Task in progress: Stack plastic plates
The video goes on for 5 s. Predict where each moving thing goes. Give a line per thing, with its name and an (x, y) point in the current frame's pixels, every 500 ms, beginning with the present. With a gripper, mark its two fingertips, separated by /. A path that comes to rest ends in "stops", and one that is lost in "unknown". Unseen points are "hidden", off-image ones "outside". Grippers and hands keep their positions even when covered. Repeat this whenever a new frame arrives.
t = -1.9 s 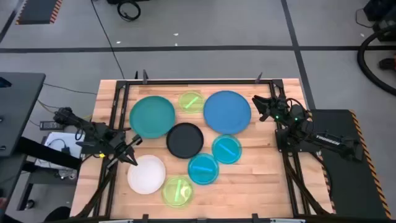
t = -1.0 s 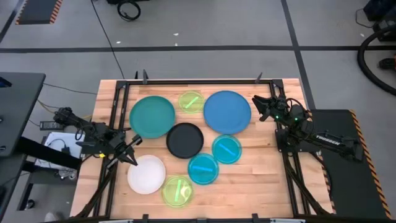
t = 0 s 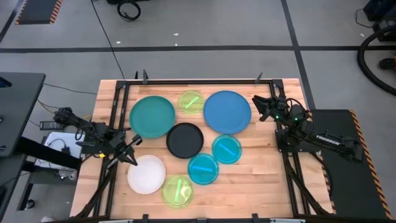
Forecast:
robot's left gripper: (137, 165)/(136, 165) (139, 159)/(139, 159) (136, 147)/(135, 147) (142, 132)/(141, 132) (148, 118)/(149, 120) (155, 125)/(155, 129) (154, 126)/(155, 129) stops
robot's right gripper: (252, 98)/(254, 95) (252, 98)/(254, 95) (254, 96)/(256, 93) (260, 90)/(261, 88) (242, 100)/(243, 96) (219, 109)/(221, 104) (200, 114)/(202, 108) (181, 122)/(182, 116) (173, 128)/(172, 122) (177, 120)/(175, 116) (174, 123)/(171, 120)

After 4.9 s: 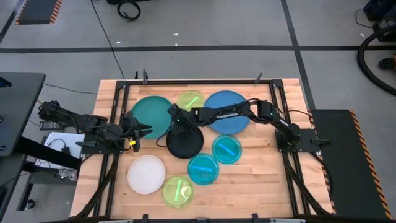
large teal plate: (152, 116) (152, 116) (152, 116) (152, 116) (153, 116) (163, 106) (159, 109) (160, 106) (171, 100) (189, 97) (206, 99)
small translucent green plate: (191, 102) (191, 102) (191, 102) (191, 102) (191, 102) (196, 96) (196, 96) (196, 95) (196, 95) hidden hidden
robot's right gripper: (175, 123)/(172, 119) (174, 123)/(171, 119) (174, 123)/(171, 119) (175, 124)/(172, 120) (175, 124)/(173, 121) (174, 123)/(174, 122) (173, 126)/(172, 125) (171, 124)/(171, 124) (178, 118)/(177, 117) (191, 115)/(190, 114) (204, 115)/(204, 114)

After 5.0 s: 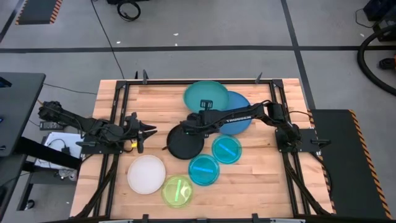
large teal plate: (206, 99) (219, 104) (230, 108) stops
black plate: (186, 141) (186, 141) (186, 141) (186, 141) (186, 141) (186, 141) (185, 141) (185, 139) (183, 132) (187, 120) (201, 107)
robot's right gripper: (204, 115)/(204, 114) (216, 119)/(216, 118) (221, 126)/(221, 124) (214, 129)/(216, 124) (202, 145)/(200, 140) (206, 152)/(202, 148) (204, 149)/(200, 146) (201, 149)/(201, 148) (199, 146)/(198, 146) (199, 132)/(198, 132) (207, 124)/(207, 123)

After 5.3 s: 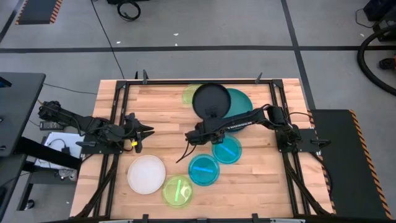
black plate: (212, 102) (222, 103) (226, 107) stops
white plate: (147, 175) (147, 175) (147, 175) (147, 175) (147, 175) (147, 175) (147, 175) (147, 175) (147, 175) (149, 170) (157, 155)
robot's left gripper: (154, 128)/(155, 132) (154, 128)/(155, 132) (154, 129)/(155, 132) (154, 129)/(155, 132) (154, 129)/(155, 132) (155, 141)/(156, 144) (153, 159)/(153, 162) (146, 172)/(146, 175) (139, 175)/(140, 177) (144, 167)/(146, 170) (155, 146)/(156, 149)
robot's right gripper: (215, 120)/(215, 119) (223, 121)/(223, 120) (224, 124)/(224, 123) (227, 124)/(227, 123) (227, 124)/(227, 122) (220, 123)/(220, 118) (200, 128)/(200, 123) (181, 144)/(179, 139) (178, 158)/(175, 154) (177, 155)/(174, 151) (177, 151)/(174, 147)

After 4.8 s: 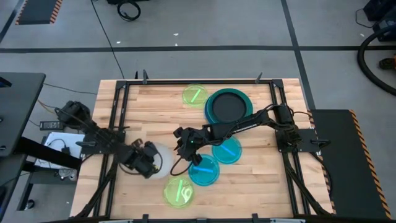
white plate: (156, 160) (158, 150) (158, 150) (157, 150) (157, 150) (162, 144) (171, 136) (182, 126) (193, 116) (211, 108) (224, 105)
robot's left gripper: (152, 154)/(153, 157) (160, 144)/(161, 147) (158, 145)/(158, 149) (157, 137)/(158, 140) (158, 137)/(160, 140) (160, 142)/(161, 145) (168, 138)/(169, 142) (172, 139)/(173, 142) (174, 139)/(174, 143) (171, 135)/(172, 138) (171, 128)/(172, 131)
robot's right gripper: (177, 155)/(174, 151) (178, 152)/(175, 148) (176, 155)/(173, 151) (170, 159)/(167, 155) (171, 163)/(167, 160) (174, 155)/(173, 153) (177, 149)/(176, 149) (183, 141)/(183, 141) (196, 133)/(195, 133) (209, 125)/(209, 125) (219, 120)/(219, 120)

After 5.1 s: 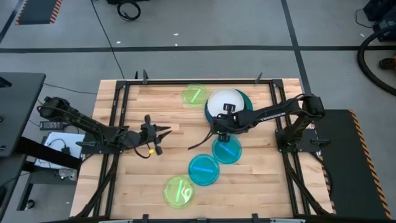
robot's left gripper: (171, 128)/(172, 131) (171, 129)/(172, 132) (171, 129)/(172, 132) (171, 137)/(171, 140) (168, 138)/(169, 141) (170, 136)/(170, 139) (171, 128)/(172, 131) (173, 126)/(174, 129) (173, 123)/(174, 126) stops
robot's right gripper: (221, 120)/(221, 120) (223, 120)/(223, 119) (222, 121)/(223, 116) (210, 127)/(211, 122) (203, 142)/(202, 137) (204, 159)/(204, 153) (216, 162)/(215, 157) (223, 164)/(223, 159) (230, 166)/(229, 162) (233, 165)/(233, 161) (235, 164)/(235, 162)

